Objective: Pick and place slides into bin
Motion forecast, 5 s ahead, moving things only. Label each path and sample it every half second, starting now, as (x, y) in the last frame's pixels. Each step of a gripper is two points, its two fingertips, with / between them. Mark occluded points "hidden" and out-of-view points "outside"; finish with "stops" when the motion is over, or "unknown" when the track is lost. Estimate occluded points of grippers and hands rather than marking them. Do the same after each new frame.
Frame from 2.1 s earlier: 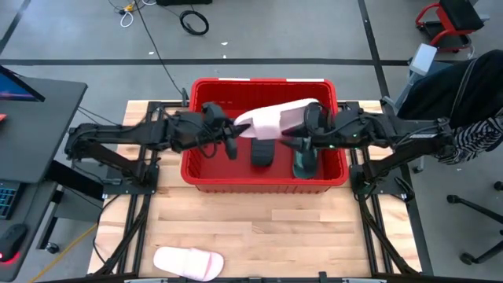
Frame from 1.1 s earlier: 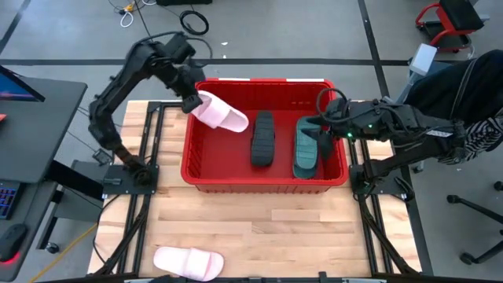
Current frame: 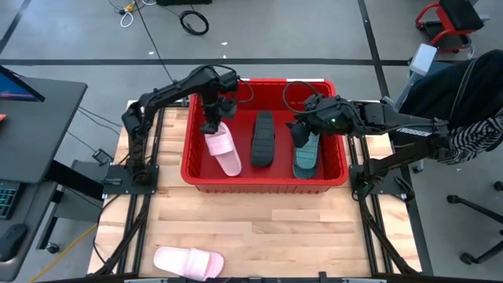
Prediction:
pink slide sandal: (223, 148) (229, 147) (231, 146) (232, 146) (232, 146) (231, 144) (230, 143) stops
left gripper: (212, 133)/(216, 130) (222, 133)/(225, 130) (228, 133)/(230, 130) (230, 132)/(233, 127) (233, 134)/(236, 128) (235, 140)/(242, 135) (237, 146)/(247, 141) (239, 143)/(251, 138) (240, 161)/(254, 153) (214, 223)/(229, 211) (194, 265)/(212, 250)
right gripper: (293, 117)/(285, 124) (293, 118)/(285, 125) (292, 121)/(285, 128) (291, 124)/(284, 132) (291, 125)/(284, 134) (290, 127)/(284, 136) (289, 129)/(284, 138) (289, 133)/(284, 143) (296, 147)/(294, 161) (299, 153)/(299, 168) (299, 150)/(297, 165)

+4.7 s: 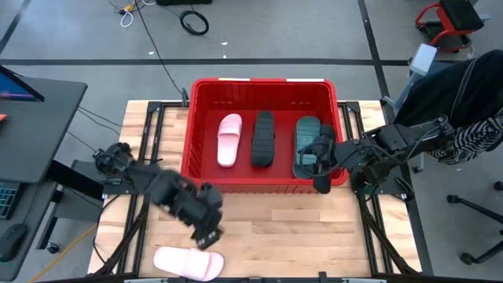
pink slide sandal: (189, 263) (189, 263) (189, 263) (191, 263) (199, 259) (211, 245) (231, 194) (246, 166) (258, 159) (265, 155) (266, 151)
left gripper: (203, 248)/(221, 234) (188, 276)/(206, 261) (186, 276)/(198, 261) (192, 268)/(200, 258) (197, 268)/(204, 262) (206, 262)/(211, 256) (229, 213)/(229, 208) (245, 186)/(243, 181) (256, 174)/(254, 170) (262, 167)/(259, 162) (261, 162)/(259, 157)
right gripper: (299, 153)/(299, 167) (299, 148)/(296, 164) (299, 147)/(296, 164) (299, 147)/(296, 164) (297, 143)/(294, 160) (293, 141)/(292, 159) (283, 148)/(284, 169) (273, 141)/(278, 165) (266, 133)/(271, 160) stops

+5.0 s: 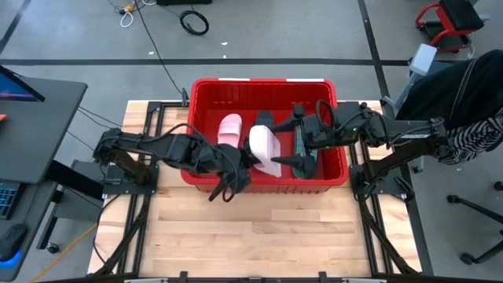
pink slide sandal: (266, 151) (263, 140) (262, 128) (261, 118) (260, 108) (260, 102) (259, 105) (253, 114) (245, 124) (237, 124) (235, 130)
left gripper: (261, 162)/(259, 157) (258, 154)/(257, 149) (257, 146)/(257, 141) (261, 136)/(260, 132) (264, 127)/(263, 123) (261, 127)/(259, 119) (246, 143)/(244, 122) (221, 141)/(217, 119) (194, 135)/(187, 114) (185, 132)/(178, 112) (185, 132)/(178, 112)
right gripper: (269, 130)/(270, 159) (279, 129)/(280, 158) (288, 126)/(287, 155) (292, 120)/(289, 142) (297, 114)/(290, 128) (299, 110)/(292, 119) (299, 110)/(294, 114) (281, 119)/(276, 123) (257, 129)/(254, 134) (240, 132)/(238, 138) (238, 138)/(237, 143)

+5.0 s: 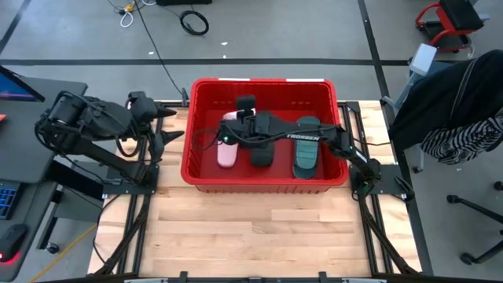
pink slide sandal: (235, 130) (231, 136) (226, 138) stops
left gripper: (185, 132)/(178, 112) (185, 132)/(178, 112) (187, 133)/(180, 114) (190, 135)/(182, 116) (189, 137)/(182, 118) (187, 137)/(180, 118) (191, 144)/(185, 126) (205, 156)/(202, 145) (213, 159)/(213, 153) (212, 153)/(212, 148) (206, 144)/(206, 139)
right gripper: (238, 138)/(237, 143) (235, 145)/(233, 150) (230, 149)/(228, 154) (225, 151)/(223, 156) (226, 145)/(221, 155) (234, 121)/(232, 137) (248, 102)/(247, 117) (254, 118)/(253, 127) (270, 134)/(269, 138) (291, 138)/(291, 141) (305, 142)/(305, 145)

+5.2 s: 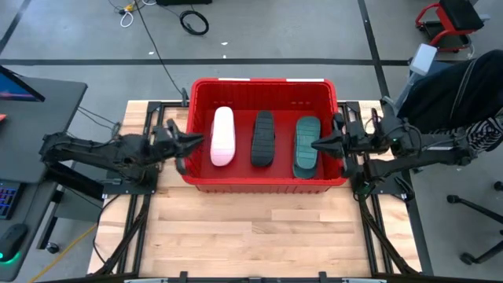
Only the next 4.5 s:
left gripper: (204, 140)/(204, 136) (191, 145)/(190, 140) (183, 162)/(183, 157) (186, 166)/(186, 161) (190, 169)/(190, 164) stops
right gripper: (311, 143)/(311, 146) (336, 140)/(336, 143) (337, 151)/(337, 154) (329, 155)/(329, 158) (323, 159)/(323, 162) stops

